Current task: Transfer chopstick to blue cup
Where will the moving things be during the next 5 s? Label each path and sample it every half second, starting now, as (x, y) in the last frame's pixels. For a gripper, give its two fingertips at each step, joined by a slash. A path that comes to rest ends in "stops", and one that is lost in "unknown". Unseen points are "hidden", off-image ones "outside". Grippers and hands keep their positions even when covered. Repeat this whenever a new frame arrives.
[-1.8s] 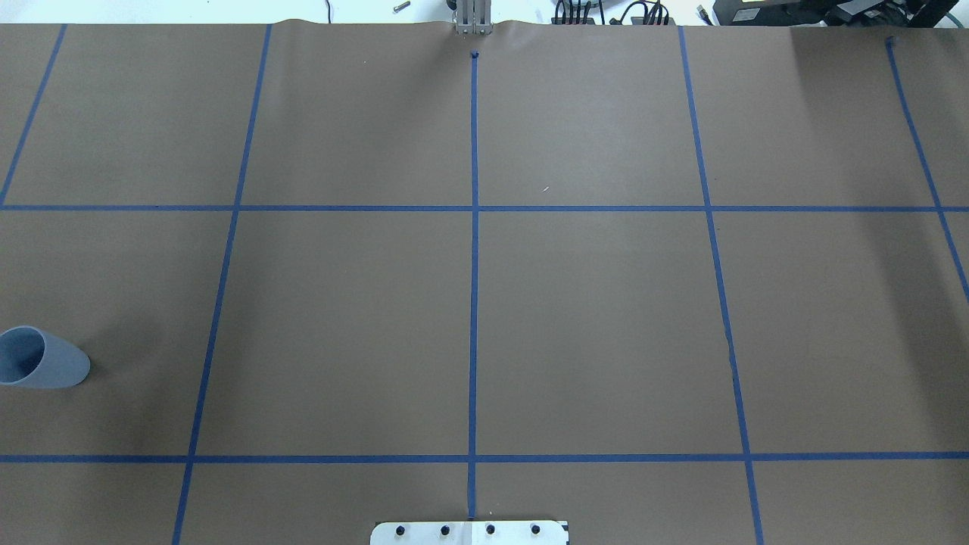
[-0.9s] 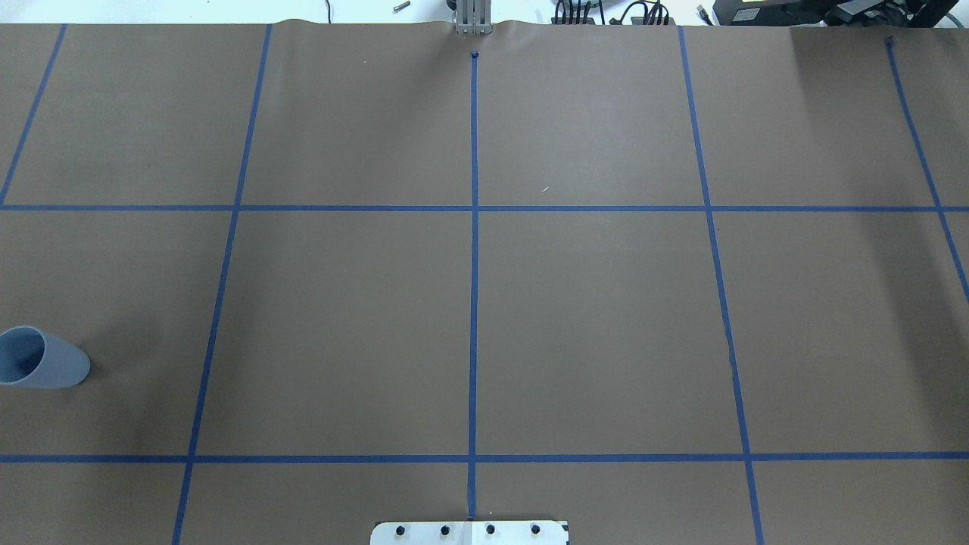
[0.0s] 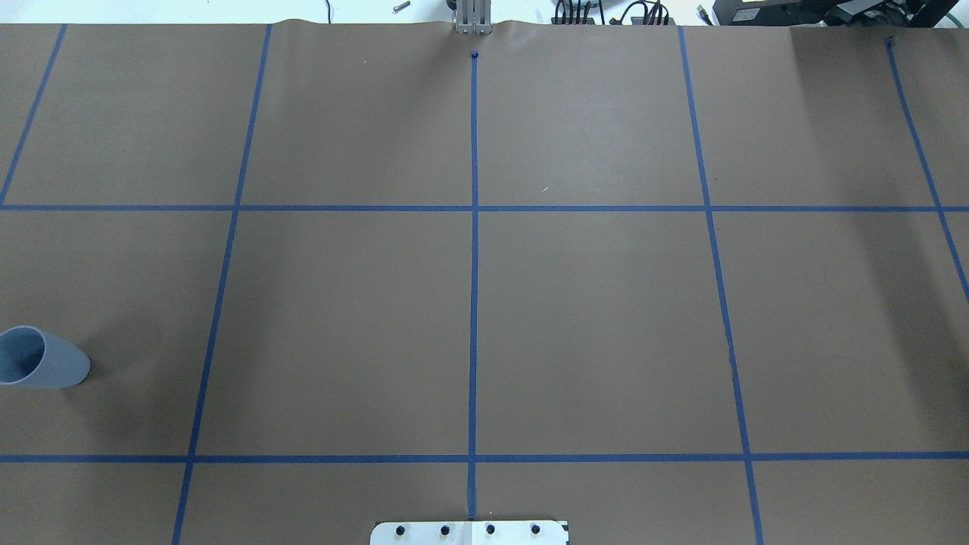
blue cup: (42, 357) (42, 357) (42, 357) (42, 357) (42, 357) (45, 355) (69, 333) (128, 274) (224, 197) (366, 174) (438, 188)
robot's left gripper: outside outside outside outside outside/(16, 349) outside/(20, 359) (18, 356)/(20, 355) (67, 305)/(69, 304) (199, 192)/(202, 191) (349, 170)/(352, 169) (424, 204)/(426, 203)

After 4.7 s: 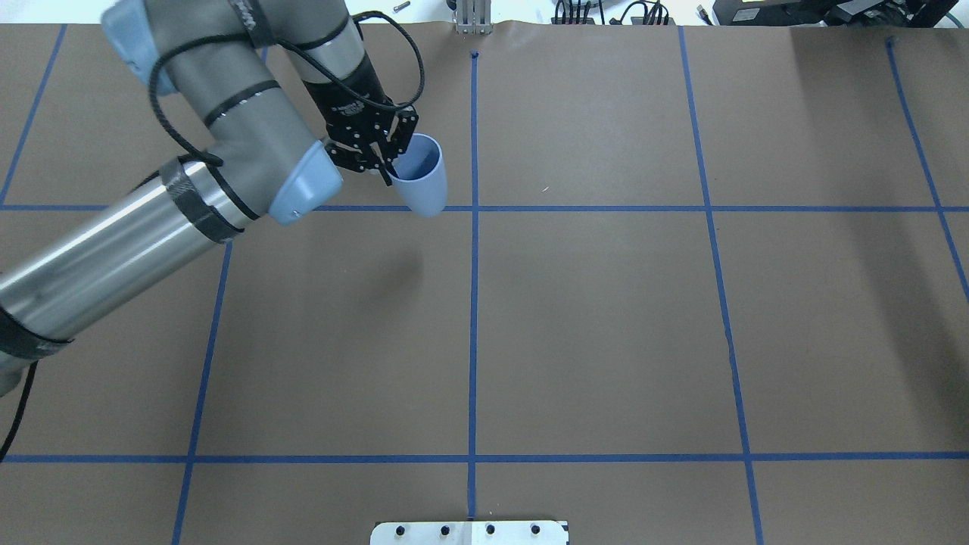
blue cup: (419, 173) (449, 197) (471, 215) stops
robot's left gripper: (387, 180)/(390, 179) (432, 214)/(434, 213) (447, 222)/(450, 221) (431, 225)/(467, 210) (416, 196)/(473, 171) (396, 197)/(453, 171) (387, 201)/(444, 174) (381, 203)/(438, 177) stops

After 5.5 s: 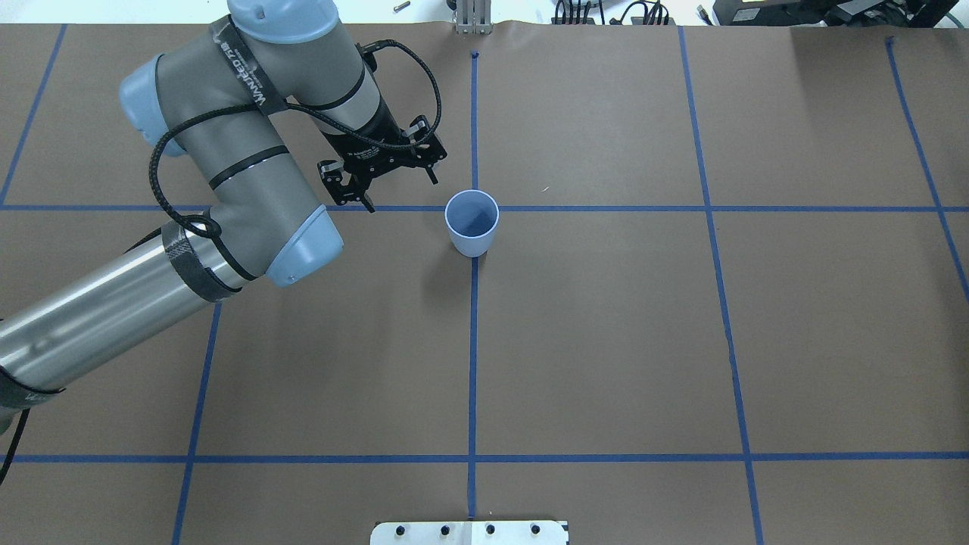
pink chopstick: hidden hidden hidden hidden hidden (932, 128) (757, 56) (571, 55) (493, 92) (472, 149) (472, 183)
robot's left gripper: (375, 205)/(432, 180) (373, 207)/(430, 182) (373, 207)/(430, 182) (373, 208)/(430, 183) (367, 210)/(424, 185) (322, 164)/(382, 143) (164, 104)/(226, 99) outside/(49, 123) outside/(5, 143) stops
robot's right gripper: outside outside outside outside outside outside outside outside (481, 31)/(488, 29) (458, 92)/(464, 90) (460, 137)/(466, 135)

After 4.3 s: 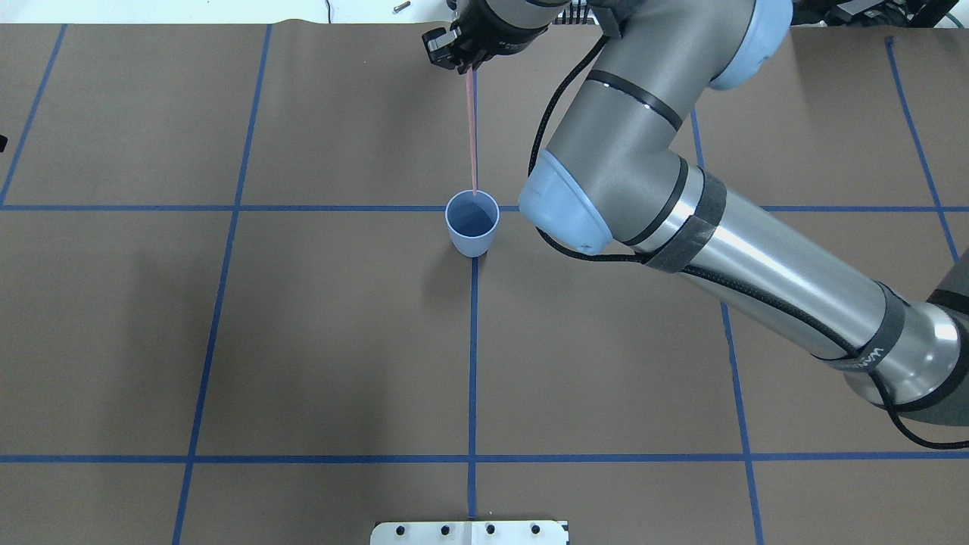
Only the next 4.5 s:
pink chopstick: (472, 132) (472, 168) (468, 182) stops
robot's left gripper: outside/(1, 144) outside outside outside outside outside outside outside outside outside
robot's right gripper: (461, 68)/(468, 66) (457, 115)/(463, 113) (458, 149)/(469, 145) (457, 147)/(503, 129) (601, 96)/(662, 79) (881, 107)/(940, 97) outside outside stops

